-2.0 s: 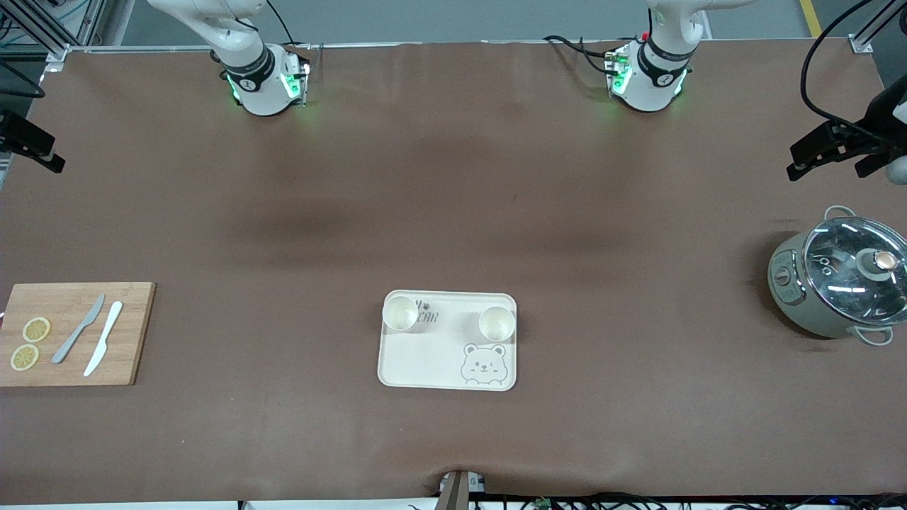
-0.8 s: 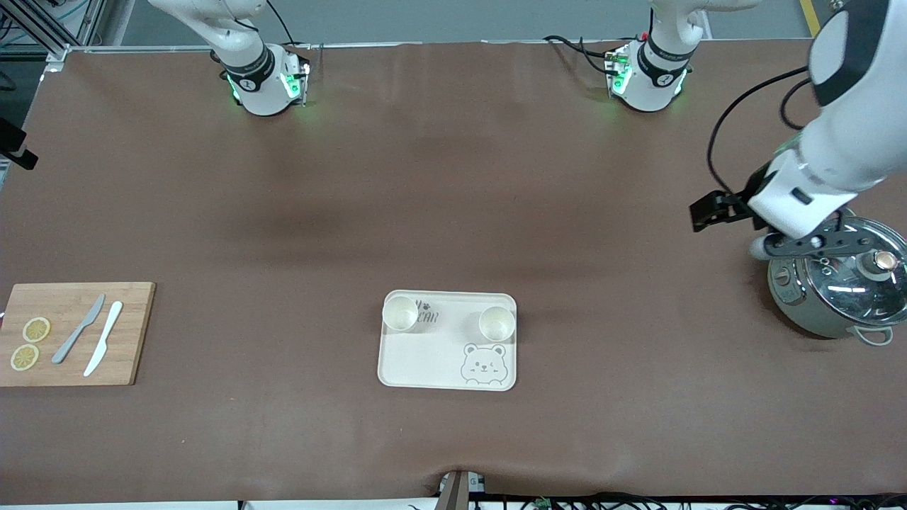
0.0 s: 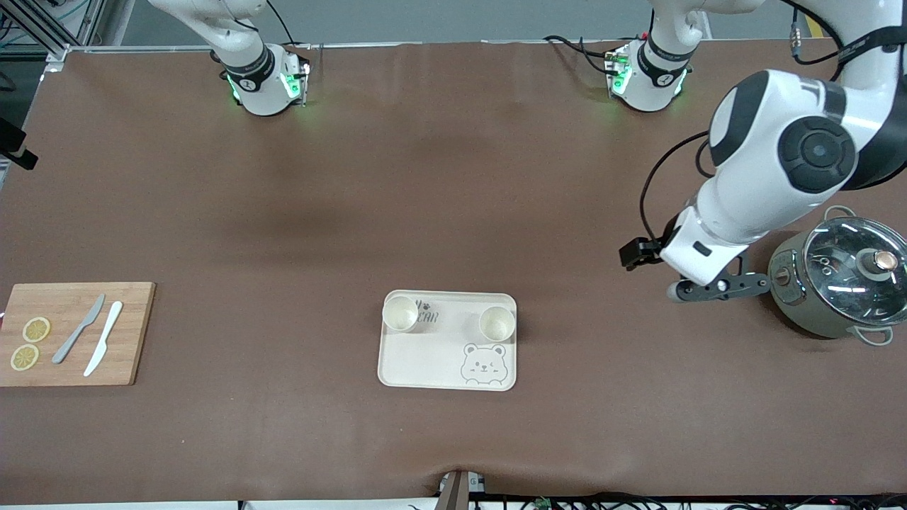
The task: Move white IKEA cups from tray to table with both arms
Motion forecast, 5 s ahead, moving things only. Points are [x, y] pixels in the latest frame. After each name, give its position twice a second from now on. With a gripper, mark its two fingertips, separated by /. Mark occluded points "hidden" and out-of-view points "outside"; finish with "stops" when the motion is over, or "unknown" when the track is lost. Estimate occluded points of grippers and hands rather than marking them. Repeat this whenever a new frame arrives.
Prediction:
white cup: [496, 323] [496, 323] [496, 323] [496, 323] [496, 323] [496, 323] [494, 322] [508, 325] [566, 320] [624, 315] [663, 312]
robot's left gripper: [630, 265]/[680, 261] [606, 286]/[654, 281] [574, 286]/[621, 284] [532, 295]/[576, 293] [499, 312]/[533, 308] [497, 327]/[522, 324] [504, 322]/[505, 322] [519, 325]/[520, 324] [606, 309]/[607, 309] [687, 310]/[688, 310] [679, 312]/[680, 312]
robot's right gripper: outside/[33, 165] outside/[33, 165] outside/[32, 165] outside/[32, 169] outside/[30, 169] outside/[34, 171] outside/[39, 176] [12, 197]/[67, 199] [63, 241]/[113, 240] [131, 278]/[176, 273] [189, 285]/[232, 278]

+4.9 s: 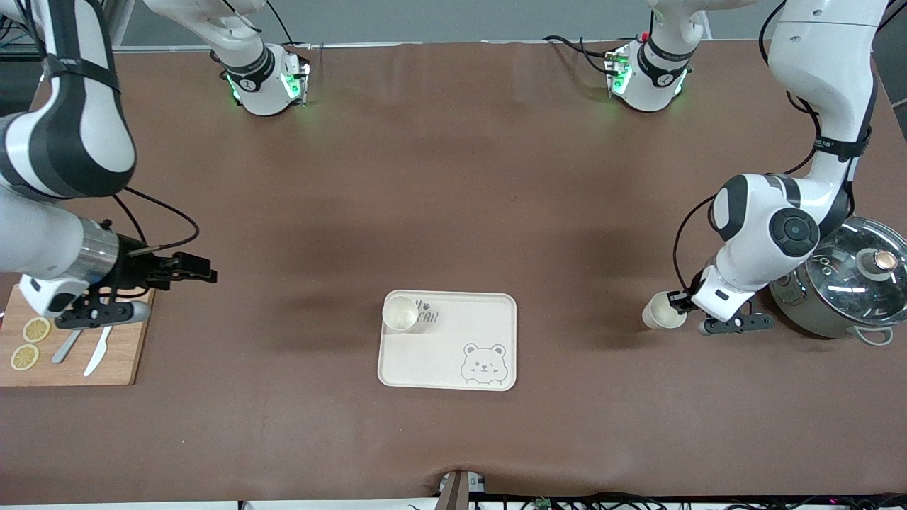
robot's left gripper: [680, 311]/[681, 311] [676, 312]/[677, 312] [658, 313]/[666, 313] [651, 315]/[687, 314] [665, 315]/[706, 312] [683, 306]/[727, 303] [707, 304]/[755, 299] [719, 290]/[770, 285] [734, 272]/[787, 266] [729, 245]/[783, 240] [728, 234]/[783, 229]
robot's right gripper: [171, 285]/[215, 278] [215, 287]/[257, 285] [211, 280]/[253, 280] [262, 284]/[304, 285] [335, 292]/[376, 295] [349, 289]/[388, 291] [342, 303]/[380, 307] [348, 309]/[385, 315] [360, 306]/[392, 312] [379, 307]/[388, 308] [384, 307]/[385, 307]

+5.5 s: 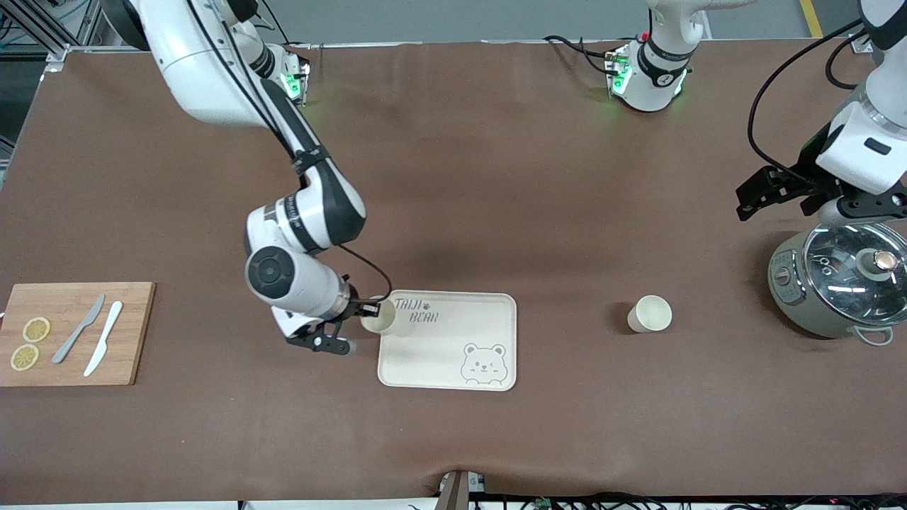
white cup: [378, 315] [313, 315] [247, 315] [201, 309] [193, 293] [189, 286] stops
robot's left gripper: [742, 216]/[800, 211] [734, 199]/[793, 196] [730, 195]/[791, 193] [748, 182]/[811, 181] [766, 175]/[830, 174] stops
robot's right gripper: [364, 312]/[365, 312] [296, 330]/[297, 330] [212, 321]/[213, 321] [180, 305]/[180, 305] [171, 290]/[172, 290] [163, 280]/[168, 281] [138, 276]/[167, 279] [62, 273]/[102, 279] [47, 285]/[91, 292] [50, 259]/[98, 265] [23, 183]/[77, 192]

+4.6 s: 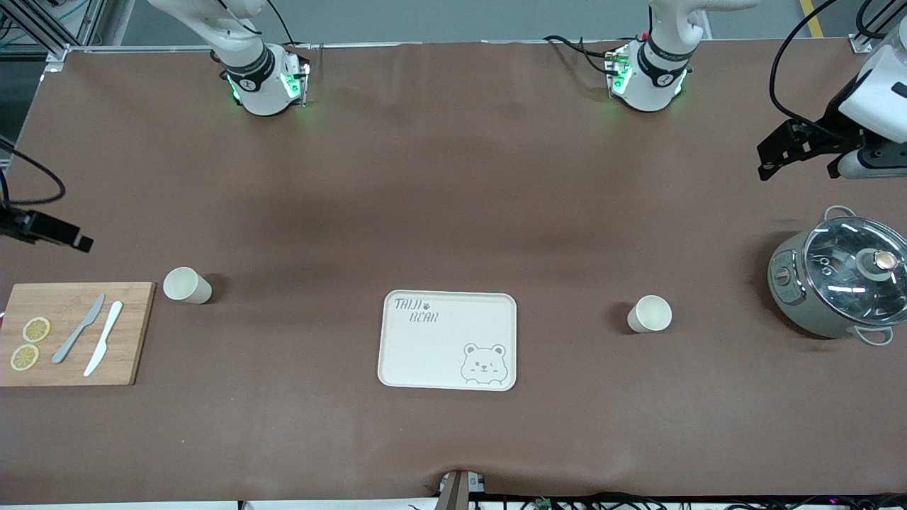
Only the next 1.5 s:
robot's right gripper: [39, 238]/[89, 245] [23, 168]/[78, 177] [19, 150]/[75, 157] [22, 152]/[78, 158]

